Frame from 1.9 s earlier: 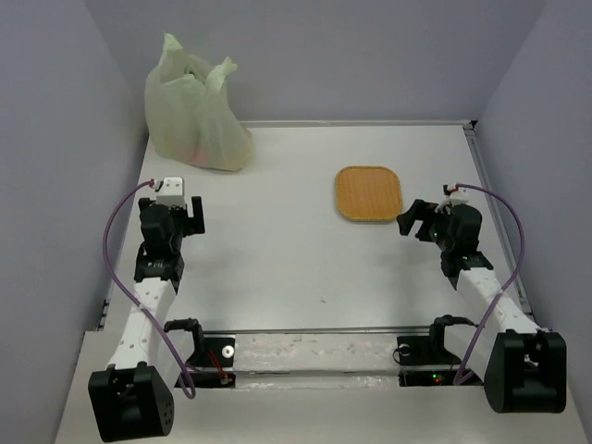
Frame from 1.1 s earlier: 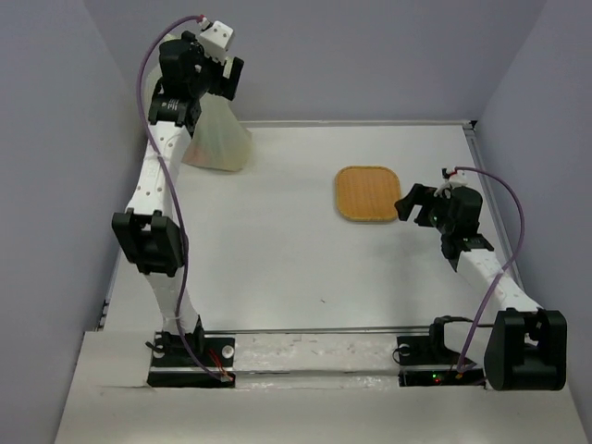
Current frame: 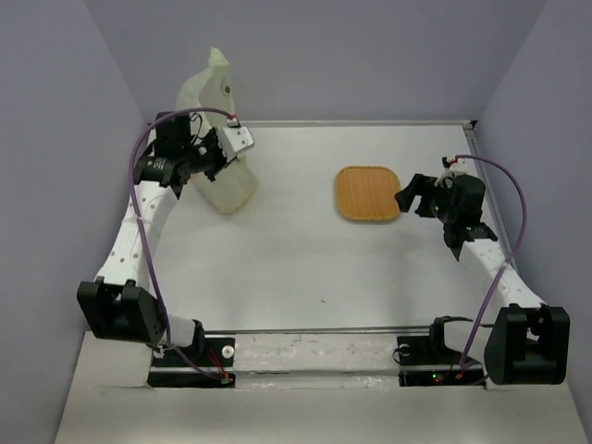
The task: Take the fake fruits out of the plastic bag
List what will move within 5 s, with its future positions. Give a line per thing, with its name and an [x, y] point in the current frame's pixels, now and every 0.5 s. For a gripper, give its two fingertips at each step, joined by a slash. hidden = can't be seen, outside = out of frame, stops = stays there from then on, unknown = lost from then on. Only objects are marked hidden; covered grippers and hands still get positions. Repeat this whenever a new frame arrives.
pale green plastic bag: [215, 141] [222, 182] [225, 191] [225, 191] [228, 193] [235, 198] [246, 203] [254, 210] [254, 217] [257, 218] [252, 217]
red lychee bunch with green leaves: hidden [226, 198] [229, 204] [229, 204] [230, 204] [235, 206] [247, 209] [257, 211] stops
yellow banana bunch: hidden [219, 174] [217, 181] [219, 182] [220, 183] [224, 181] [238, 184] [250, 188] [249, 189] [253, 192] [245, 192]
robot's left gripper: [236, 158]/[236, 158] [229, 227]/[230, 232] [206, 204]/[220, 244] [176, 127]/[216, 144] [180, 144]/[207, 149] [192, 145]/[192, 145] [226, 142]/[226, 142] [247, 148]/[247, 148] [239, 161]/[239, 161] [257, 188]/[257, 188] [247, 164]/[247, 164]
robot's right gripper: [395, 194]/[419, 196] [351, 176]/[375, 170] [276, 154]/[300, 145] [243, 148]/[268, 143] [249, 158]/[257, 157] [291, 172]/[291, 172] [298, 178]/[314, 171] [246, 190]/[253, 183] [284, 238]/[290, 234] [282, 216]/[293, 209] [241, 202]/[256, 194]

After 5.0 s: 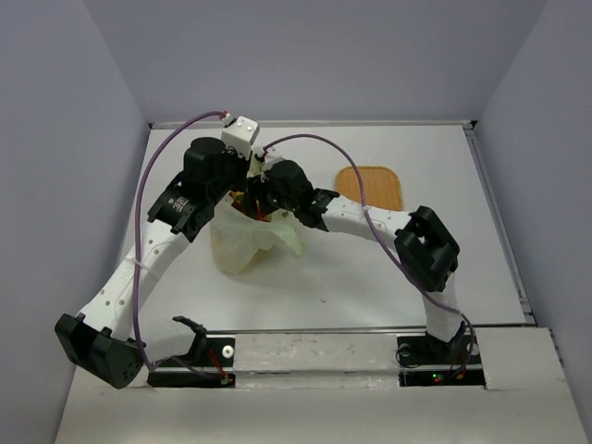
pale green plastic bag: [252, 216] [252, 216] [253, 215] [255, 214] [260, 210] stops
red lychee bunch with green leaves: [256, 211] [255, 207] [259, 207] [265, 204] [273, 179] [308, 117] [369, 153] [366, 187] stops
robot's left gripper: [247, 164]/[247, 164] [245, 173]/[245, 173] [246, 174]/[246, 174] [246, 175]/[246, 175] [237, 170]/[237, 170] [231, 161]/[231, 161] [231, 161]/[231, 161] [231, 161]/[231, 161] [231, 161]/[231, 161] [233, 163]/[233, 163] [234, 166]/[234, 166]
robot's right gripper: [240, 203]/[256, 196] [249, 220]/[274, 211] [263, 231]/[273, 226] [263, 203]/[275, 197] [269, 172]/[280, 167] [317, 112]/[329, 108] [377, 150]/[390, 151] [378, 184]/[391, 184] [369, 182]/[394, 182] [296, 164]/[314, 154] [259, 209]/[264, 205]

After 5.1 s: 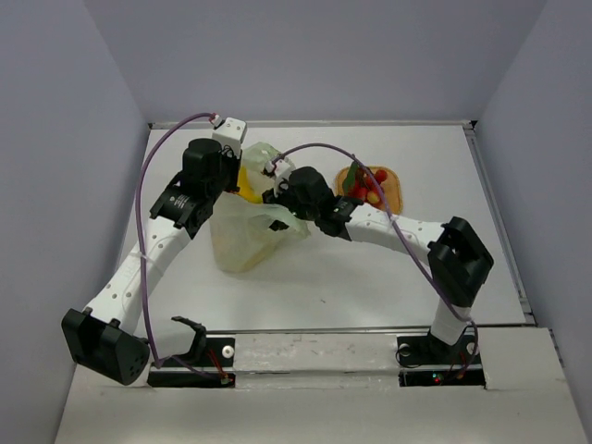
pale green plastic bag: [258, 209] [258, 219] [257, 217] [251, 217] [252, 220] [253, 209] [279, 178] [270, 173] [246, 183] stops
yellow banana bunch: [251, 188] [253, 199] [253, 200] [254, 200] [258, 202] [269, 196] [286, 174] [280, 178] [273, 151] [354, 138] [389, 174]
red watermelon slice: [230, 203] [229, 219] [229, 219] [229, 218] [230, 217] [231, 210] hidden hidden [238, 208] stops
robot's left gripper: [235, 166]/[235, 166] [237, 201]/[237, 201] [243, 191]/[243, 191] [242, 180]/[242, 180] [241, 179]/[241, 179] [222, 169]/[222, 169] [217, 157]/[217, 157] [207, 128]/[207, 128] [201, 126]/[201, 126] [207, 136]/[207, 136] [208, 139]/[208, 139]
robot's right gripper: [257, 221]/[262, 217] [277, 264]/[281, 260] [237, 210]/[252, 200] [235, 190]/[259, 184] [243, 207]/[255, 201] [246, 199]/[258, 192] [266, 183]/[276, 174] [259, 212]/[267, 204] [252, 186]/[257, 174] [346, 131]/[356, 132] [377, 171]/[388, 176]

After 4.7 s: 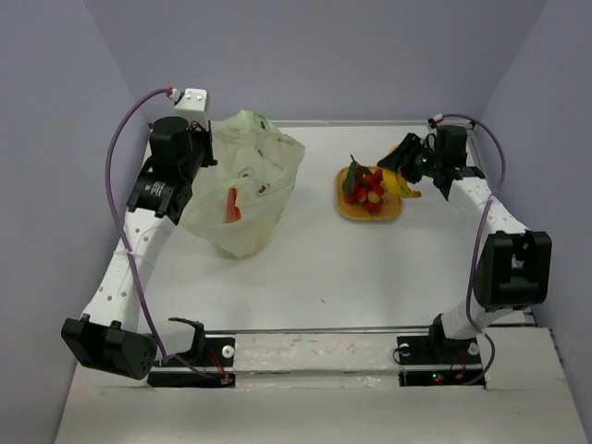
yellow banana bunch: [396, 175] [384, 174] [377, 176] [377, 179] [380, 180] stops
robot's right gripper: [377, 163]/[387, 169] [369, 167]/[381, 171] [356, 169]/[368, 171] [357, 175]/[374, 178] [360, 174]/[385, 177] [365, 180]/[392, 183] [368, 185]/[395, 186] [371, 183]/[399, 185] [373, 179]/[401, 180] [374, 177]/[403, 178] [379, 172]/[409, 172]

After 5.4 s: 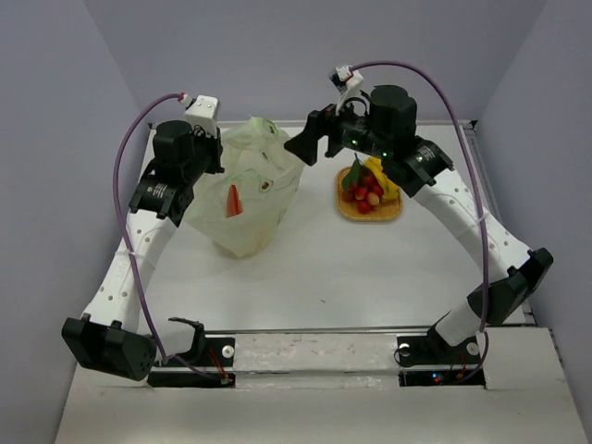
pale green plastic bag: [246, 187] [243, 188] [247, 195] [249, 212] [246, 215] [245, 204] [247, 203] [247, 202] [246, 194] stops
red watermelon slice: [234, 204] [235, 207] [235, 209] [239, 219] [240, 225] [235, 220] [235, 218] [235, 180] [269, 157] [352, 145] [359, 161]
small yellow fruit: hidden hidden hidden [253, 244] [253, 248] [256, 239] [258, 237] stops
robot's left gripper: [221, 147]/[221, 147] [221, 143]/[221, 143] [218, 147]/[218, 147] [216, 176]/[216, 176] [222, 176]/[222, 176] [223, 174]/[223, 174] [223, 172]/[223, 172] [213, 170]/[213, 170] [204, 160]/[204, 160] stops
robot's right gripper: [289, 140]/[313, 124] [240, 173]/[256, 168] [246, 232]/[255, 227] [259, 264]/[270, 252] [235, 224]/[258, 208] [230, 228]/[254, 216] [244, 229]/[257, 222] [242, 194]/[255, 185] [277, 173]/[290, 165] [354, 162]/[369, 160] [371, 188]/[386, 188]

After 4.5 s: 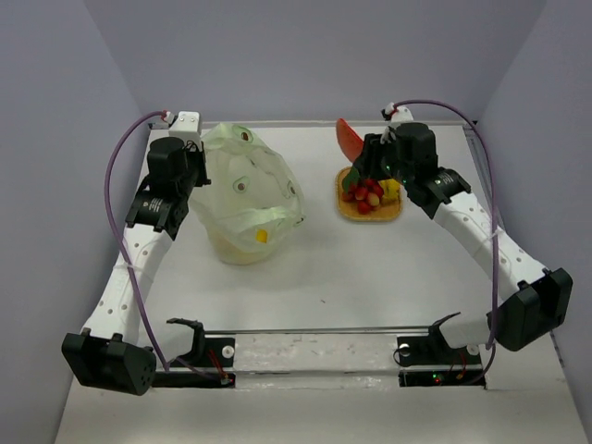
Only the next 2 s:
yellow banana bunch: [384, 177] [387, 176] [393, 173] [406, 163] [415, 156]
red watermelon slice: [352, 145] [359, 161] [364, 173] [367, 175] [372, 179]
robot's right gripper: [354, 162]/[369, 160] [371, 188]/[386, 188] [370, 185]/[384, 185] [365, 187]/[387, 188] [374, 177]/[405, 180]

